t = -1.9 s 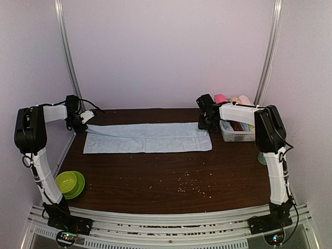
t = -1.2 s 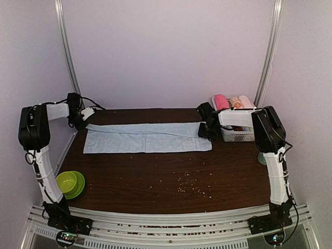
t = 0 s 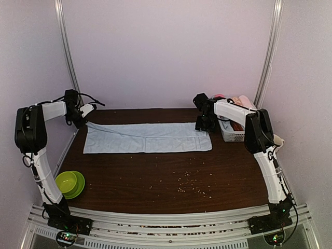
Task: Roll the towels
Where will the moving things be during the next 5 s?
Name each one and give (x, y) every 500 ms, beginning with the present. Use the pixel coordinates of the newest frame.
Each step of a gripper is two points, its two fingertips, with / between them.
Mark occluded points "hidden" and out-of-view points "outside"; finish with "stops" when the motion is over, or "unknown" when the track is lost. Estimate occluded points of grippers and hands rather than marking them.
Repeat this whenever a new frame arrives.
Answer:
robot's left gripper: (84, 122)/(84, 122) (84, 124)/(84, 124) (84, 125)/(84, 125) (84, 129)/(85, 129) (84, 132)/(84, 132) (84, 127)/(84, 128) (84, 127)/(84, 127) (84, 127)/(84, 127) (83, 127)/(83, 127) (83, 130)/(83, 130) (79, 131)/(79, 132)
robot's right gripper: (201, 130)/(210, 132) (204, 132)/(207, 132) (205, 133)/(206, 133) (206, 145)/(207, 145) (205, 147)/(211, 148) (203, 135)/(210, 137) (204, 135)/(209, 137) (204, 139)/(206, 140) (206, 135)/(207, 135) (209, 133)/(209, 133) (213, 134)/(213, 134)

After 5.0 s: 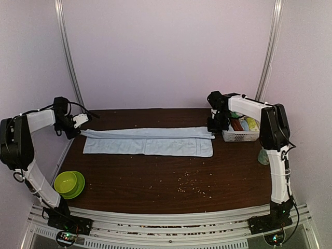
robot's left gripper: (79, 132)/(79, 132) (80, 141)/(80, 141) (79, 143)/(79, 144) (78, 143)/(78, 143) (79, 144)/(79, 144) (79, 146)/(79, 146) (79, 148)/(79, 149) (78, 148)/(79, 151) (76, 127)/(78, 136) (101, 121)/(104, 128) (130, 137)/(132, 145)
robot's right gripper: (213, 134)/(213, 134) (212, 142)/(212, 142) (211, 145)/(211, 145) (214, 145)/(214, 145) (213, 150)/(213, 150) (210, 153)/(210, 153) (211, 152)/(212, 152) (212, 151)/(213, 151) (207, 134)/(217, 131) (196, 123)/(207, 120) (166, 127)/(175, 128)

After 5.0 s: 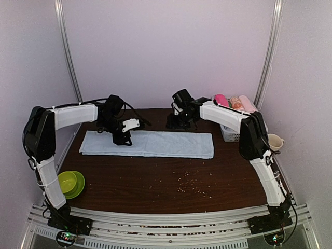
robot's left gripper: (129, 137)/(131, 145) (133, 144)/(133, 151) (135, 145)/(135, 152) (135, 145)/(135, 151) (135, 149)/(135, 154) (134, 152)/(134, 152) (134, 151)/(134, 151) (134, 153)/(133, 155) stops
robot's right gripper: (167, 127)/(176, 128) (166, 130)/(174, 133) stops

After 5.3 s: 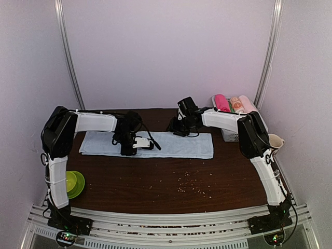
light blue towel: (147, 145) (147, 145) (147, 145) (147, 145) (146, 145) (146, 145) (146, 145) (146, 145) (146, 145) (146, 145) (160, 145)
robot's left gripper: (134, 153)/(133, 154) (133, 153)/(133, 154) (133, 153)/(133, 153) (133, 153)/(133, 153) (131, 149)/(132, 152) (131, 151)/(131, 156) (129, 153)/(129, 156) (127, 152)/(127, 160) (118, 137)/(122, 153) (108, 128)/(113, 145) (103, 127)/(110, 144)
robot's right gripper: (167, 130)/(174, 133) (167, 130)/(174, 133) (167, 130)/(174, 133) (167, 130)/(174, 133) (167, 130)/(174, 133) (167, 133)/(177, 135) (177, 132)/(189, 131) (201, 144)/(215, 144) (202, 148)/(214, 149) (205, 150)/(207, 150) (215, 139)/(215, 139)

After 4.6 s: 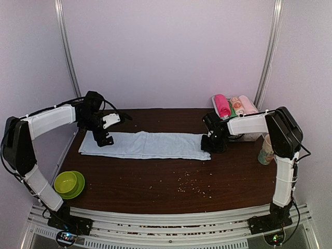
light blue towel: (146, 145) (162, 145) (173, 145) (162, 146) (156, 145) (150, 145) (148, 146) stops
robot's left gripper: (107, 127)/(113, 144) (102, 127)/(109, 143) (98, 127)/(106, 143) (92, 129)/(102, 141) (89, 127)/(100, 138) (93, 125)/(104, 134) (106, 127)/(115, 131) (115, 136)/(123, 133) (113, 136)/(122, 134) (112, 133)/(120, 132) (115, 135)/(121, 135)
robot's right gripper: (206, 150)/(206, 150) (218, 132)/(219, 133) (233, 115)/(234, 115) (172, 119)/(172, 119) (143, 118)/(143, 118) (136, 127)/(137, 127) (130, 134)/(131, 134) (124, 131)/(130, 133) (141, 137)/(149, 136) (160, 147)/(166, 144) (165, 149)/(171, 146)

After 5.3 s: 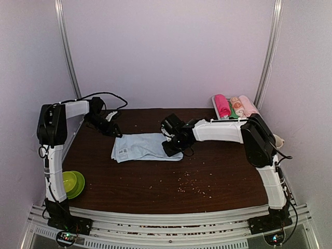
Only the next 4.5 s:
robot's left gripper: (117, 136)/(122, 136) (118, 137)/(118, 137) (116, 128)/(118, 129) (108, 124)/(117, 128) (122, 133)/(125, 135) (119, 145)/(122, 148) (118, 146)/(122, 150) (120, 121)/(127, 127) (119, 130)/(125, 133) (114, 130)/(120, 135)
robot's right gripper: (167, 152)/(172, 149) (170, 155)/(176, 152) (172, 156)/(178, 153) (171, 156)/(187, 147) (159, 129)/(175, 130) (157, 131)/(170, 137) (163, 131)/(178, 137) (158, 129)/(174, 131) (158, 149)/(175, 149) (160, 153)/(177, 152)

